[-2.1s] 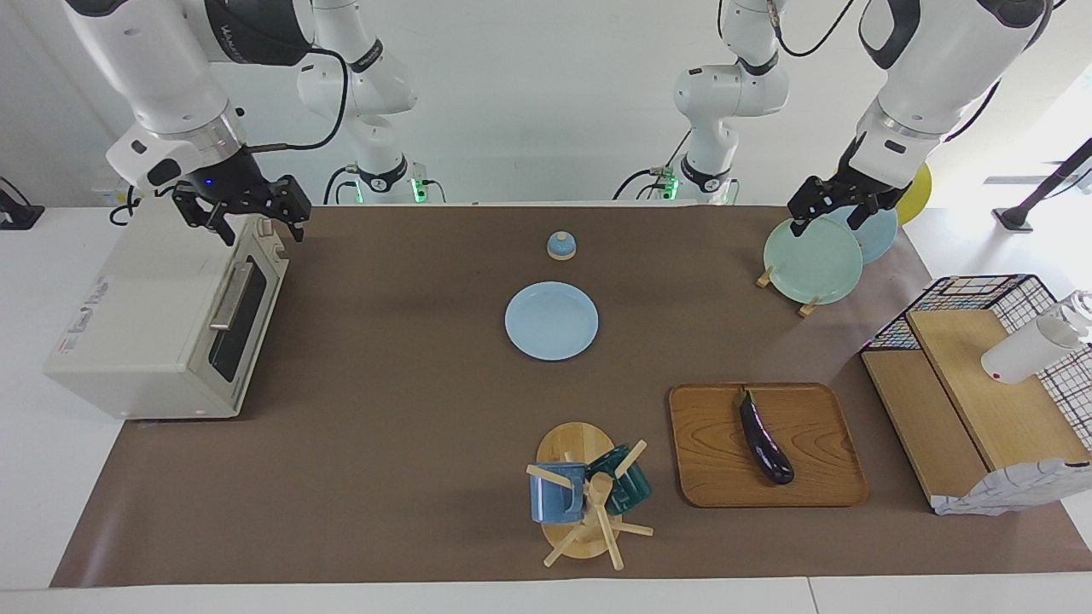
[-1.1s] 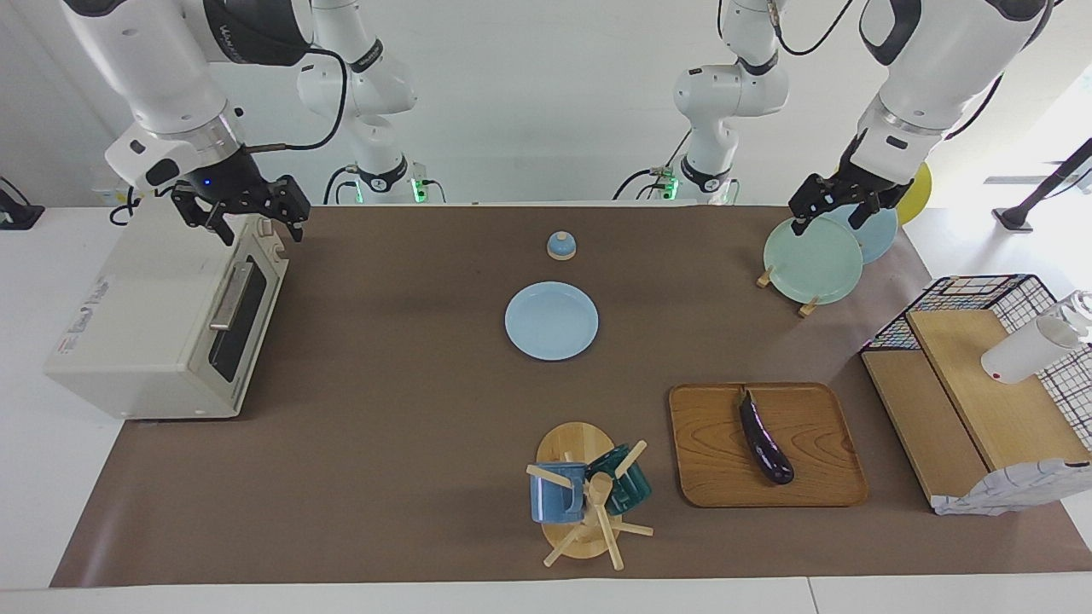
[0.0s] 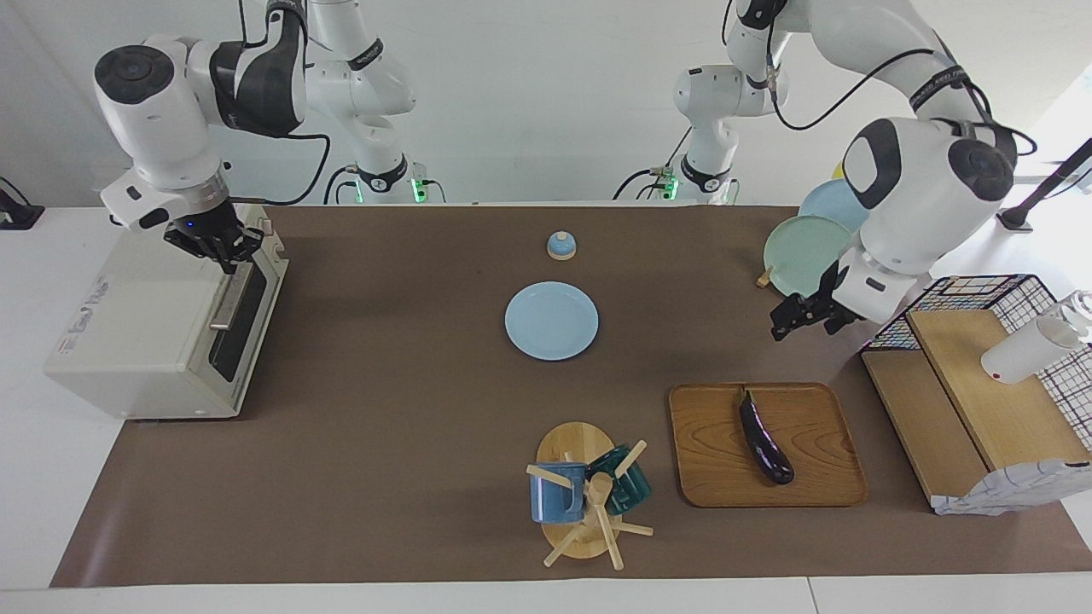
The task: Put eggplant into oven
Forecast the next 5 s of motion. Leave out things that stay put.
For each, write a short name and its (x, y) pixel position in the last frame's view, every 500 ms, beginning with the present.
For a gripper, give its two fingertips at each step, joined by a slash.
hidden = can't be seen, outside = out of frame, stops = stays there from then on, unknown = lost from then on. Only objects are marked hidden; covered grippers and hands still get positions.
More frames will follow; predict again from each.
purple eggplant: (764, 438) (764, 438) (764, 438) (766, 439) (774, 413) (711, 361) (598, 314) (556, 314) (551, 319) stops
oven door with glass window: (244, 319) (244, 319) (244, 319) (246, 320) (252, 324) (266, 331) (285, 341) (293, 344) stops
robot's left gripper: (781, 336)/(830, 329) (757, 440)/(803, 433) (748, 453)/(792, 446) (751, 452)/(781, 448) (760, 433)/(779, 431) (698, 340)/(718, 336) (570, 316)/(589, 314) (538, 320)/(555, 319) (535, 325)/(553, 324) (531, 325)/(562, 324) (563, 330)/(608, 326)
robot's right gripper: (230, 270)/(230, 270) (226, 280)/(227, 280) (231, 289)/(232, 289) (238, 293)/(238, 293) (261, 298)/(262, 298) (299, 317)/(299, 317) (336, 350)/(337, 350) (340, 356)/(341, 356) (345, 357)/(346, 357) (359, 353)/(359, 353) (373, 344)/(407, 341)

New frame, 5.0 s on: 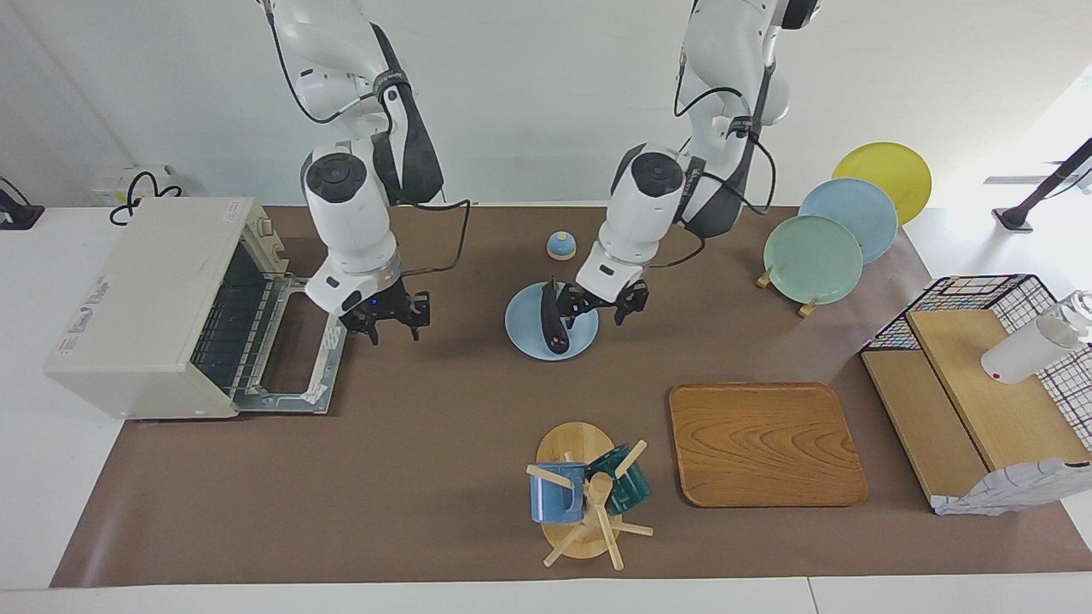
purple eggplant: (549, 321) (549, 321) (549, 321) (549, 321) (548, 321) (543, 319) (517, 311) (372, 332) (247, 335) (231, 332) (228, 325)
light blue plate: (551, 321) (551, 321) (551, 321) (551, 321) (547, 321) (546, 321) (524, 313) (383, 328) (279, 329) (252, 324) (238, 318)
robot's left gripper: (569, 330)/(614, 326) (685, 333)/(734, 325) (770, 290)/(821, 283) (769, 259)/(823, 254) stops
robot's right gripper: (377, 342)/(412, 338) (458, 309)/(511, 306) (574, 309)/(621, 308) (587, 324)/(617, 323) (584, 321)/(600, 321) (593, 321)/(598, 321) (573, 309)/(575, 309) (443, 327)/(445, 327) (323, 324)/(325, 324) (288, 323)/(289, 324) (285, 316)/(287, 316)

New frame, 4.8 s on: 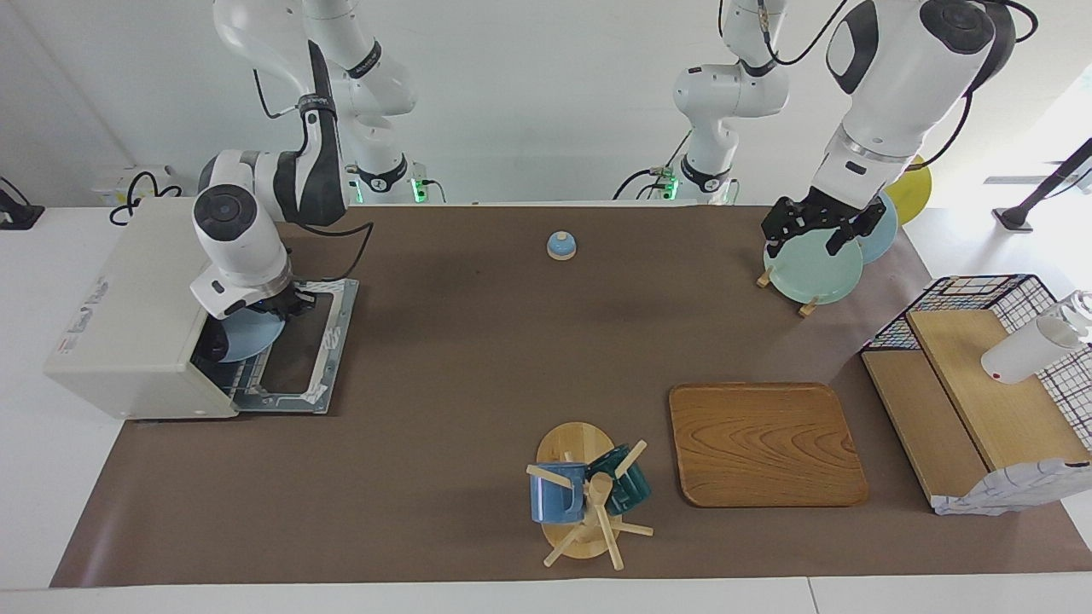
purple eggplant: (217, 331) (244, 317) (246, 317) (245, 316) (243, 316) (242, 316) (240, 316) (220, 316) hidden hidden hidden
light blue plate: (235, 321) (241, 315) (244, 314) (244, 314) (244, 314) (244, 314) (243, 314) (221, 309) (203, 310) stops
oven door with glass window: (299, 345) (299, 345) (299, 345) (299, 345) (299, 345) (298, 345) (296, 344) (275, 335) (247, 321) stops
robot's right gripper: (285, 317)/(286, 317) (280, 315)/(297, 316) (285, 313)/(304, 314) (353, 330)/(353, 330) (359, 347)/(359, 347) (349, 347)/(349, 347) (347, 345)/(347, 345) (307, 318)/(307, 318) (246, 298)/(247, 298) (240, 281)/(241, 281) (246, 258)/(267, 256)

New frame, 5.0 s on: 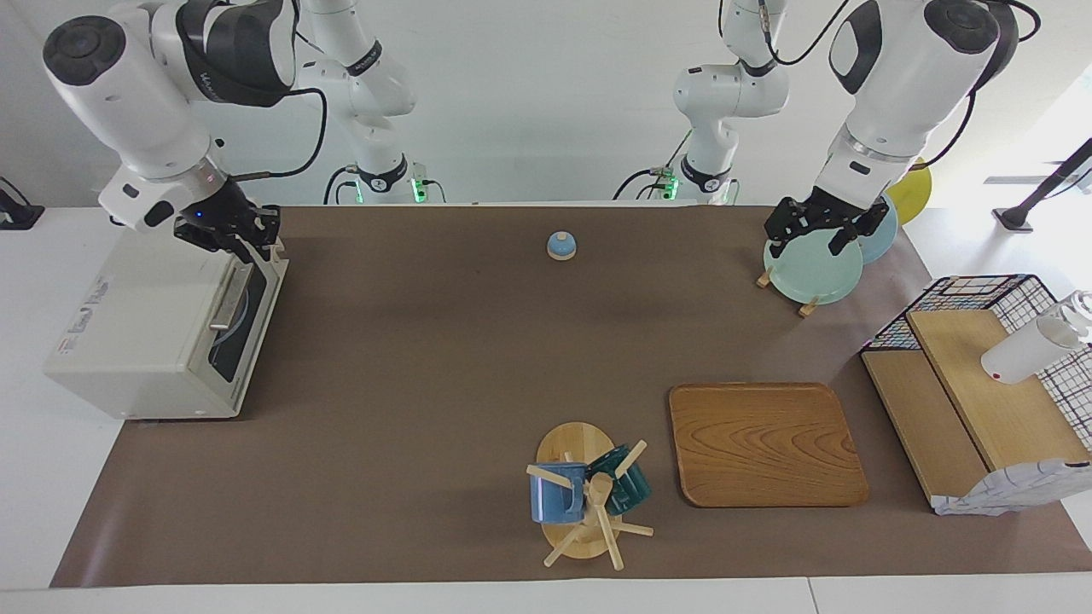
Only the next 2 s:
robot's right gripper: (248, 258)/(265, 256) (241, 256)/(300, 252) (235, 252)/(297, 247) (235, 241)/(297, 237) (226, 237)/(288, 235)

